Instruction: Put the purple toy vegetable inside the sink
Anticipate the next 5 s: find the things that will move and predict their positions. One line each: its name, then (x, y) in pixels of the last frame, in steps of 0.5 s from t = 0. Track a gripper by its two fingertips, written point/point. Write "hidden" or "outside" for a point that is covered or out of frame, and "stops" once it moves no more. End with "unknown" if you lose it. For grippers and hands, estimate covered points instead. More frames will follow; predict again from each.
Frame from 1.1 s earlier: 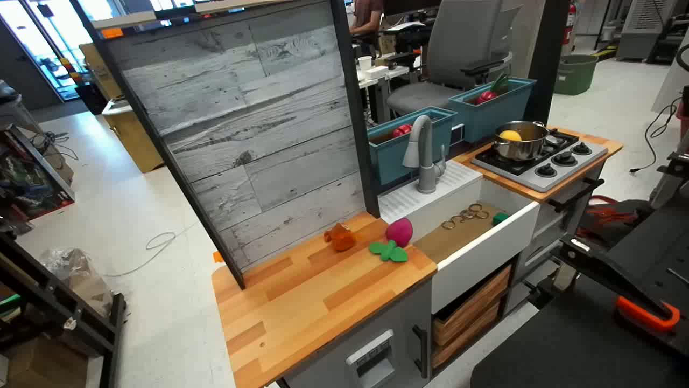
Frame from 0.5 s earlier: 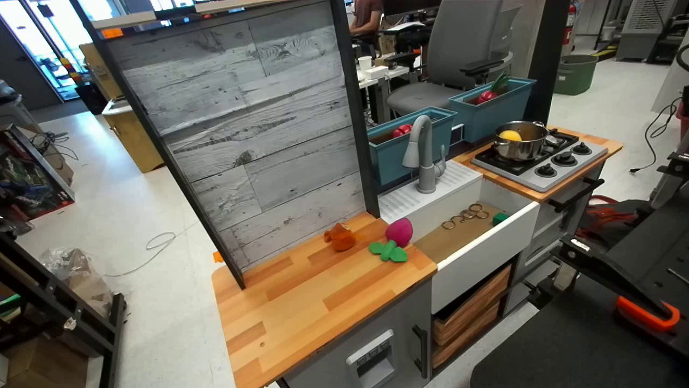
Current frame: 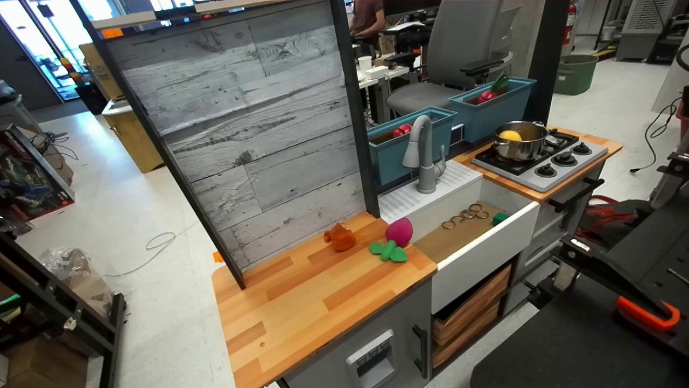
purple plush radish with green leaves: (394, 240) (394, 240) (394, 240) (394, 240) (394, 240) (394, 240) (394, 240) (394, 240) (391, 238) (386, 234) (416, 236)
gripper: outside outside outside (487, 44)/(426, 63) (464, 134)/(414, 146) (442, 183)/(398, 192) (430, 207)/(388, 213) (421, 220)/(381, 223) (409, 230)/(382, 231) (396, 230)/(388, 230) (421, 230)/(415, 230)

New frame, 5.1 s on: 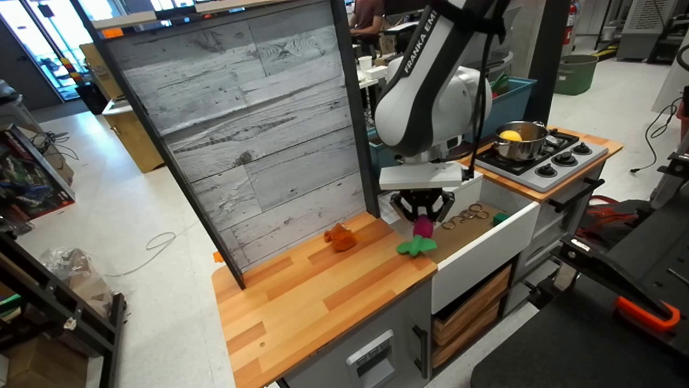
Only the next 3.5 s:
purple plush radish with green leaves: (420, 236) (446, 232) (467, 220) (470, 227) (468, 234) stops
gripper: (428, 232)/(422, 233) (455, 231)/(449, 231) (477, 218)/(471, 218) (481, 224)/(476, 224) (480, 234)/(474, 234) (483, 235)/(464, 233) (489, 234)/(453, 233) (509, 227)/(467, 234)

